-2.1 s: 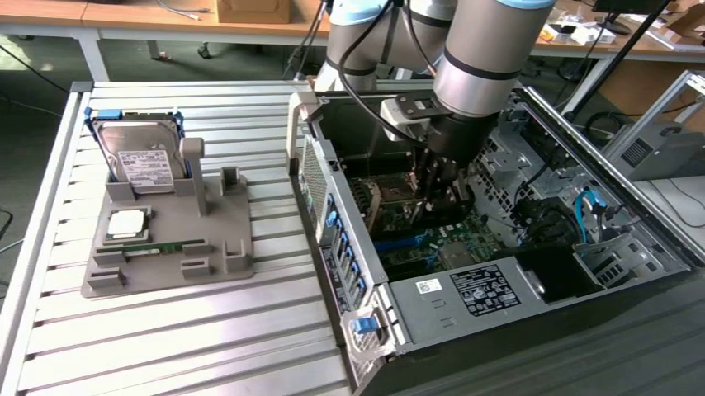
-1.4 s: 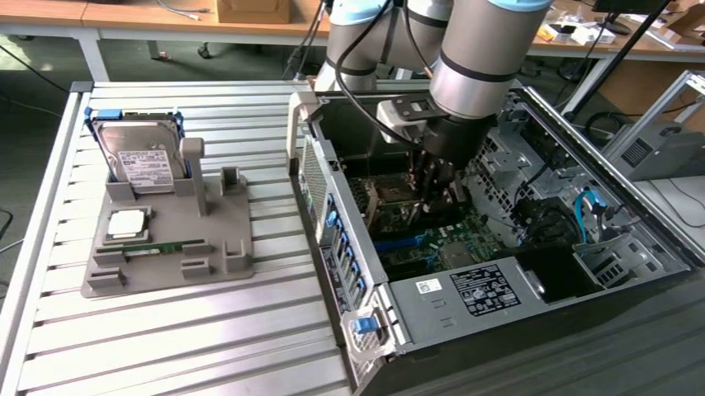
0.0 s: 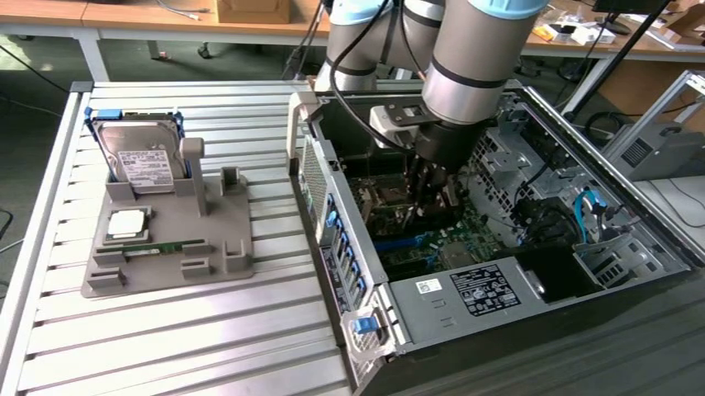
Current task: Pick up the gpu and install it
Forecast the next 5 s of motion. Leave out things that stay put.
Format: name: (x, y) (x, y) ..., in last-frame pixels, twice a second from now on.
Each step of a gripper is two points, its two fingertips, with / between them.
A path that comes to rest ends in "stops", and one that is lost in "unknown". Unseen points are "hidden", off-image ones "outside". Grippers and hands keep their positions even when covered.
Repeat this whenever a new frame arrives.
gripper: (412, 211)/(416, 220) (410, 212)/(415, 222) (407, 216)/(411, 225) (404, 219)/(408, 228) (401, 219)/(406, 229) (399, 218)/(403, 227) (398, 216)/(402, 225) (399, 217)/(403, 227) stops

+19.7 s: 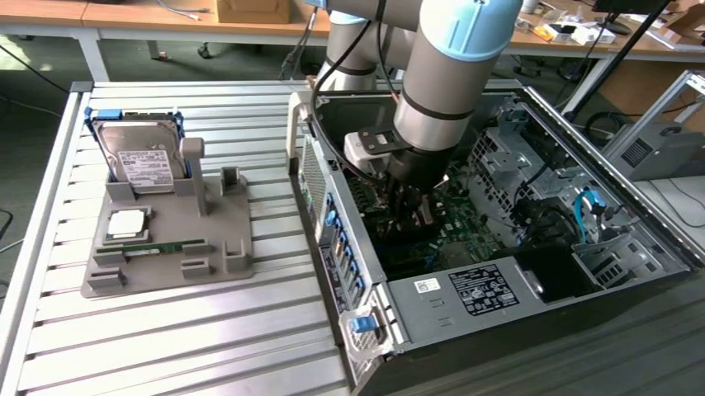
gripper: (389, 224)/(393, 233) (389, 224)/(393, 233) (389, 223)/(393, 234) (387, 218)/(396, 238) (387, 217)/(397, 237) (390, 211)/(400, 231) (393, 204)/(403, 223) (400, 211)/(401, 212) (411, 218)/(412, 220) stops

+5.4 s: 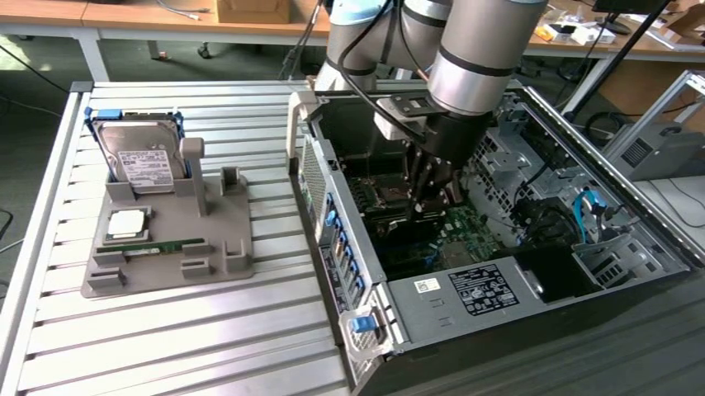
gripper: (413, 217)/(414, 218) (412, 214)/(413, 216) (417, 213)/(418, 215) (425, 212)/(427, 214) (434, 210)/(435, 211) (444, 202)/(445, 204) (452, 196)/(453, 198) (452, 196)/(453, 197) (442, 198)/(443, 200) (429, 201)/(430, 203) (415, 205)/(416, 206)

